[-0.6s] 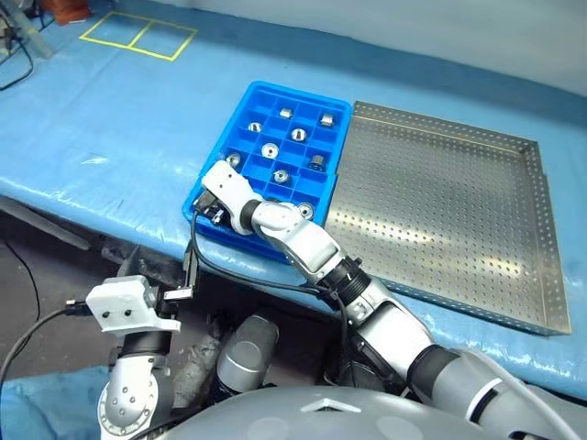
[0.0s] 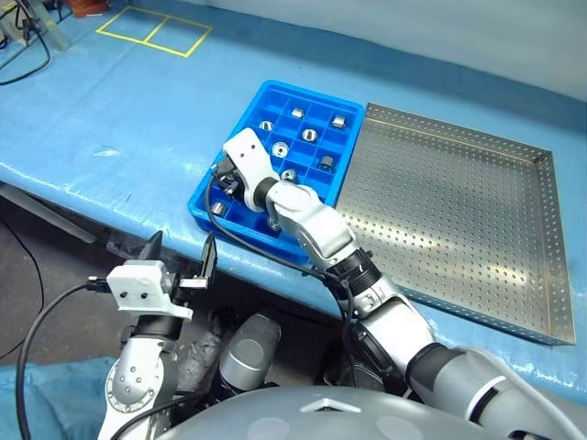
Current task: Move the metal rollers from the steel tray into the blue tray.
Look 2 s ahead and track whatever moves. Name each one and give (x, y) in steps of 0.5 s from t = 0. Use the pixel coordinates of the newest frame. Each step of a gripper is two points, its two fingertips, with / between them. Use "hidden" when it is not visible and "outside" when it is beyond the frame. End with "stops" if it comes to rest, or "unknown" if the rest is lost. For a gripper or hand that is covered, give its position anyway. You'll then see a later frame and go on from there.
left gripper: (160, 230)/(212, 233) (169, 226)/(219, 229) (167, 207)/(216, 211) (160, 184)/(210, 188) (157, 171)/(206, 177)
right gripper: (216, 169)/(250, 163) (227, 174)/(260, 169) (257, 173)/(295, 168) (296, 171)/(338, 167) (316, 177)/(360, 172)

